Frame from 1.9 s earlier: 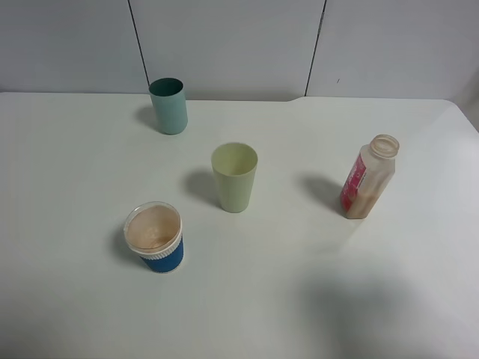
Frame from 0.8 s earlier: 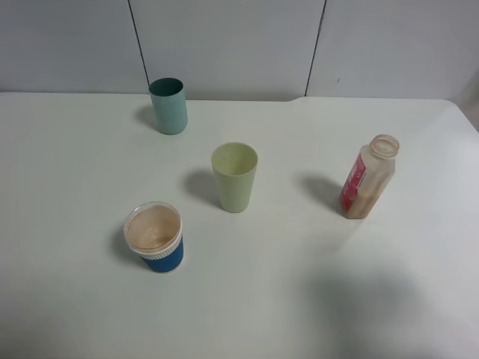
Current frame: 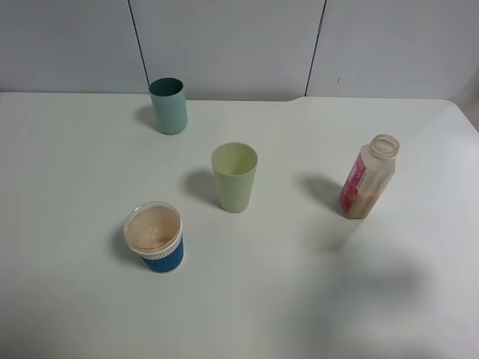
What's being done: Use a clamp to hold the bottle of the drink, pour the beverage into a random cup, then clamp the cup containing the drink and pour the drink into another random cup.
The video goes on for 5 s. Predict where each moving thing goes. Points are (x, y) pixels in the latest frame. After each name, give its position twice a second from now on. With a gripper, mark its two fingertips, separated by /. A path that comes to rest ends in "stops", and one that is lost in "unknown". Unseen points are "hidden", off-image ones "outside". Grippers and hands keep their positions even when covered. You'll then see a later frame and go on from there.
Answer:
black robot gripper: outside outside (449, 200)/(477, 189) (444, 195)/(474, 186) (424, 204)/(463, 194) (400, 217)/(449, 207) (383, 226)/(437, 214) (375, 227)/(427, 213) (367, 227)/(416, 212) (359, 226)/(407, 210) (353, 220)/(401, 205)

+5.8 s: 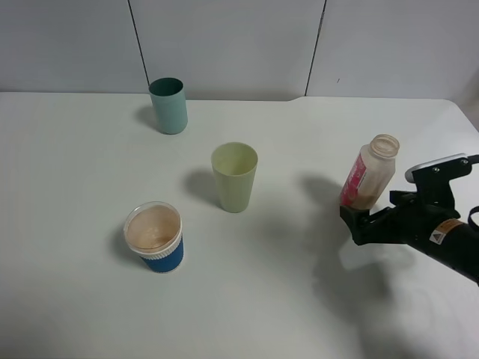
clear drink bottle with pink label: (368, 178) (368, 178) (368, 178) (368, 178) (367, 177) (365, 175) (364, 175) (364, 174) (361, 170) (351, 168) (351, 156)
black robot gripper: (342, 210)/(391, 196) (335, 205)/(386, 194) (328, 200)/(380, 191) (324, 197)/(376, 190) (323, 199)/(375, 189) (319, 199)/(372, 188) (319, 200)/(371, 188) (320, 197)/(370, 186) (322, 190)/(367, 182) (330, 186)/(364, 179) (329, 176)/(365, 168)

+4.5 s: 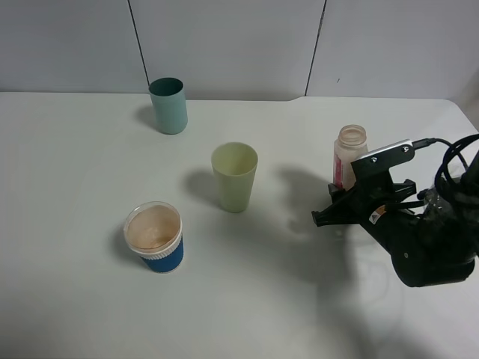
clear drink bottle with pink label: (351, 168) (351, 157) (352, 138) (336, 123) (311, 110) (301, 92) (301, 82) (293, 74) (276, 77) (272, 89) (270, 102)
black robot gripper: (330, 186)/(364, 179) (329, 177)/(365, 169) (328, 160)/(366, 152) (314, 149)/(352, 138) (295, 141)/(330, 125) (288, 128)/(322, 108) (285, 117)/(321, 99) (278, 108)/(313, 89) (266, 107)/(297, 83) (266, 115)/(292, 88) (266, 125)/(288, 94)

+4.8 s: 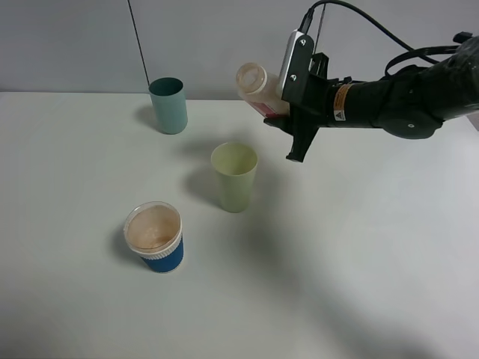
clear drink bottle with pink label: (270, 96) (268, 110) (263, 118) (265, 123) (266, 124) (265, 124) (266, 128) (263, 124) (259, 120) (260, 123) (260, 126)
black robot gripper: (266, 120)/(289, 91) (266, 131)/(285, 99) (263, 138)/(279, 104) (267, 143)/(280, 107) (270, 142)/(279, 106) (272, 141)/(278, 105) (275, 143)/(278, 108) (273, 138)/(274, 103) (270, 132)/(270, 98) (272, 133)/(269, 100) (273, 135)/(269, 102)

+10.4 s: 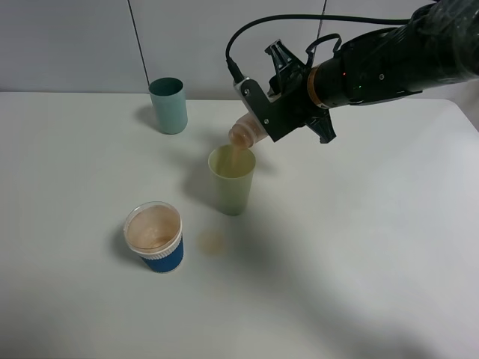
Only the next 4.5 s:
clear drink bottle with pink label: (260, 120) (260, 121) (257, 118) (254, 116) (255, 116) (256, 116) (257, 117) (252, 118) stops
black robot gripper: (275, 126)/(266, 94) (275, 127)/(266, 95) (272, 123)/(262, 92) (270, 121)/(260, 89) (270, 120)/(260, 88) (271, 120)/(260, 88) (272, 120)/(260, 88) (269, 117)/(256, 88) (268, 115)/(253, 86) (269, 114)/(253, 85)

